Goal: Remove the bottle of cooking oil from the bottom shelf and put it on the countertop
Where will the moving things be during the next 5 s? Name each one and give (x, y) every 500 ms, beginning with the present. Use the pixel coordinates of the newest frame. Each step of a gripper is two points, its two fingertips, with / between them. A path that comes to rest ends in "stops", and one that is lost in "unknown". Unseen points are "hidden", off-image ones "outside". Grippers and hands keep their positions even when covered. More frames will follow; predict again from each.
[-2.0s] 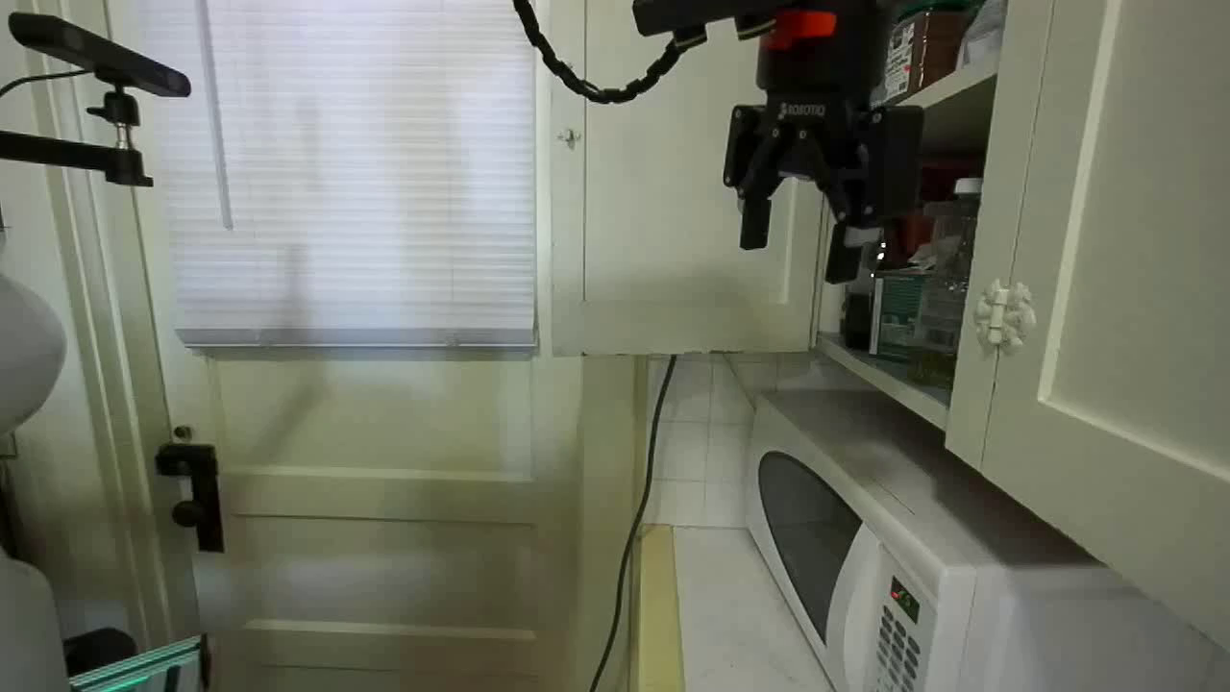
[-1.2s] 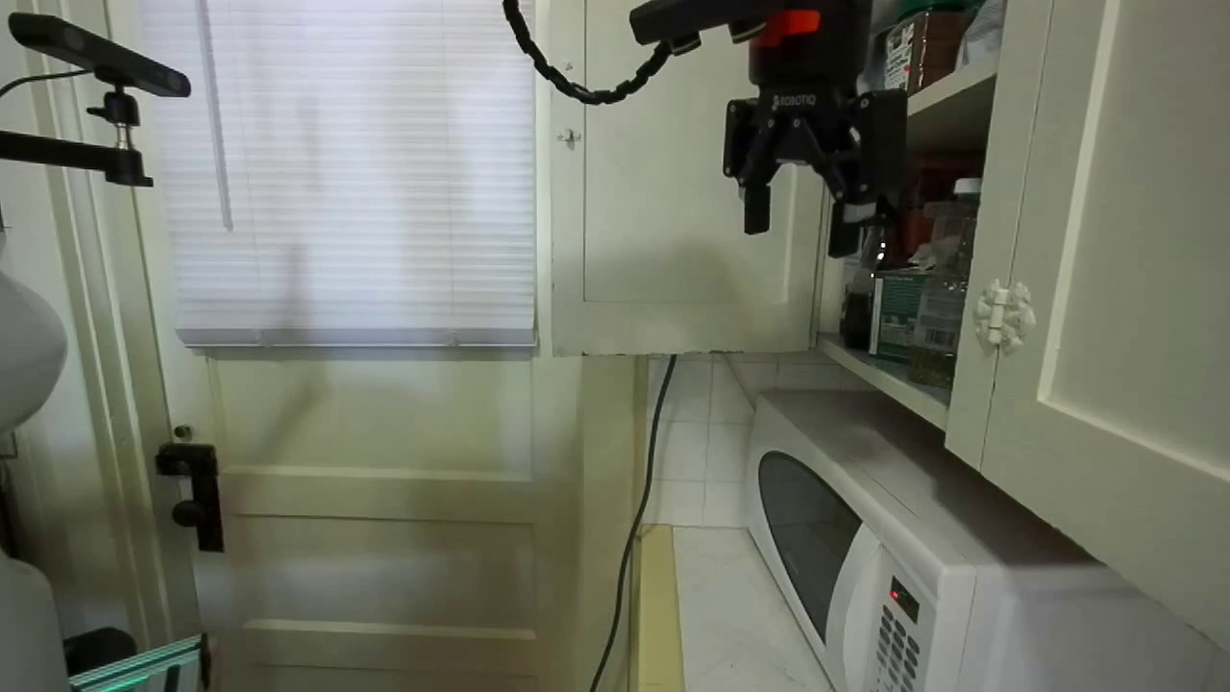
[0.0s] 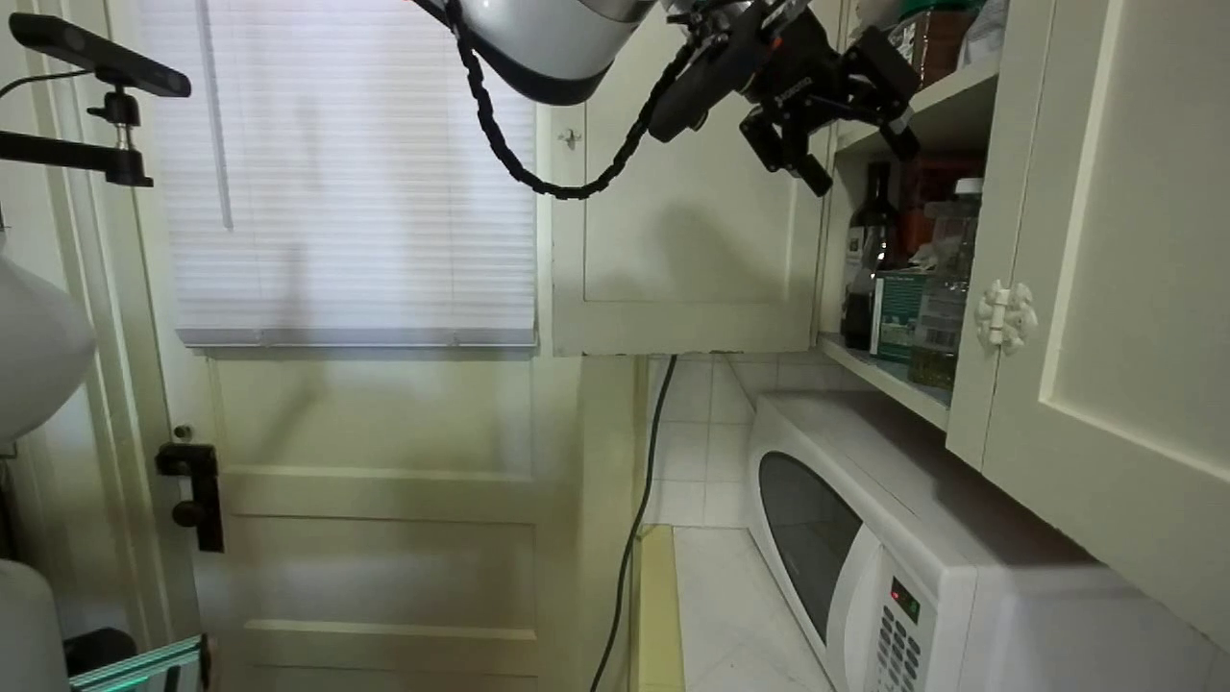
gripper: (911, 155)/(830, 190) (929, 155)/(851, 180) (974, 137)/(894, 159) (965, 153)/(891, 171) (983, 165)/(913, 189) (983, 178)/(917, 202) (989, 165)/(922, 191) (1009, 170)/(941, 197) (1018, 173)/(950, 196) (1015, 180)/(962, 197) (1010, 181)/(979, 191)

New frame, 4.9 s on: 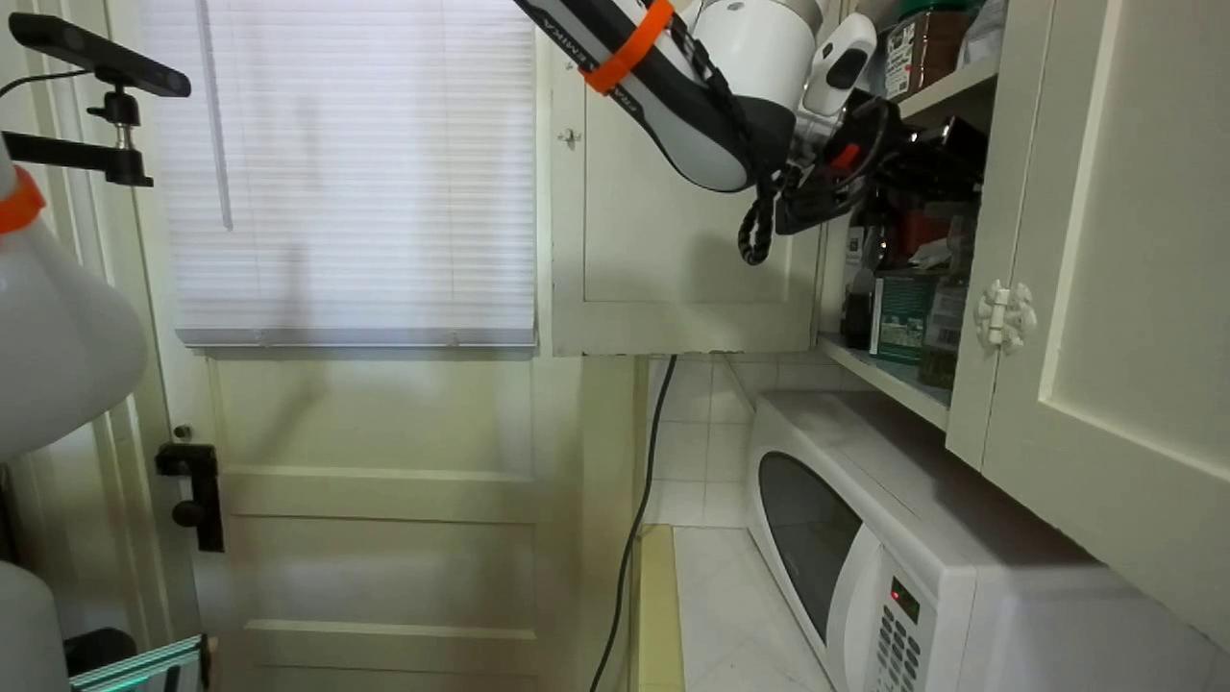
clear bottle of cooking oil: (963, 288) (963, 288) (952, 285) (922, 277) (880, 278) (825, 286) (789, 313) (757, 341) (723, 389) (712, 434) (715, 469)
gripper: (1010, 181)/(979, 191) (1009, 180)/(978, 191) (1007, 160)/(976, 172) (968, 169)/(939, 180) (925, 168)/(895, 178) (856, 179)/(823, 186) (823, 233)/(790, 233) (807, 240)/(774, 242) (719, 302)/(689, 307) (726, 353)/(695, 358) (725, 357)/(695, 360)

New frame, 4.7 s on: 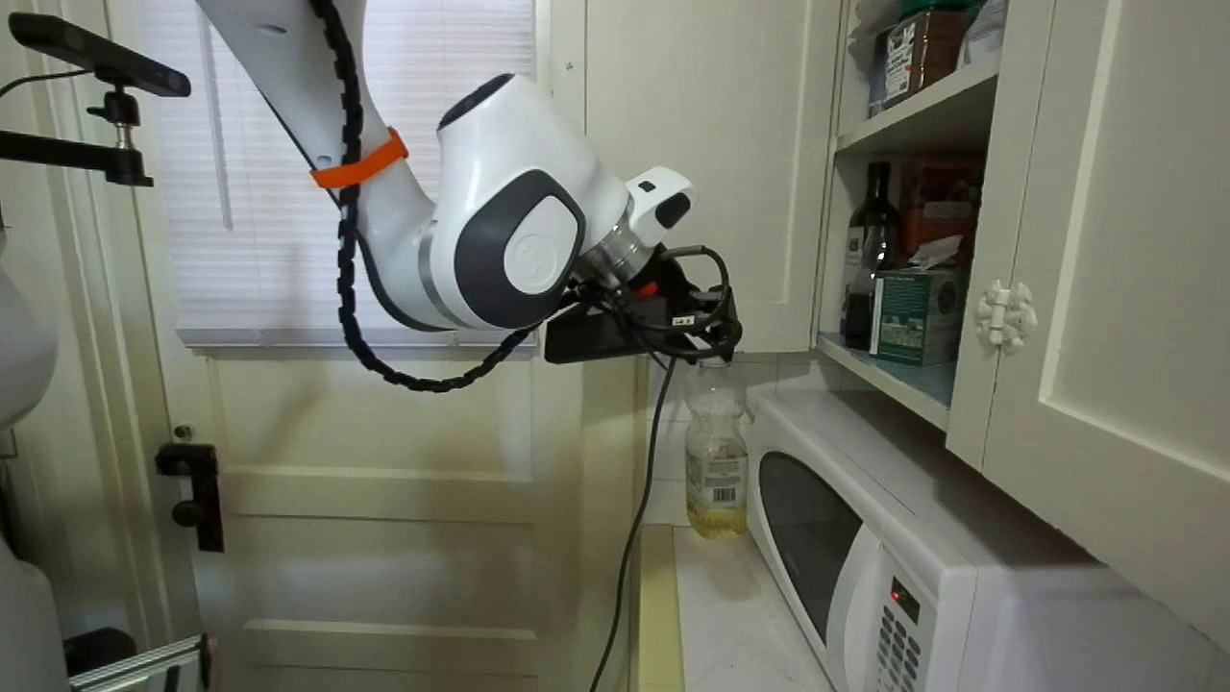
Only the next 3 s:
clear bottle of cooking oil: (715, 450) (716, 486) (716, 522) (717, 556) stops
gripper: (725, 354)/(694, 358) (723, 387)/(693, 388) (731, 444)/(702, 441) (731, 479)/(704, 475) (747, 473)/(704, 467) (745, 469)/(686, 461) (701, 468)/(643, 451)

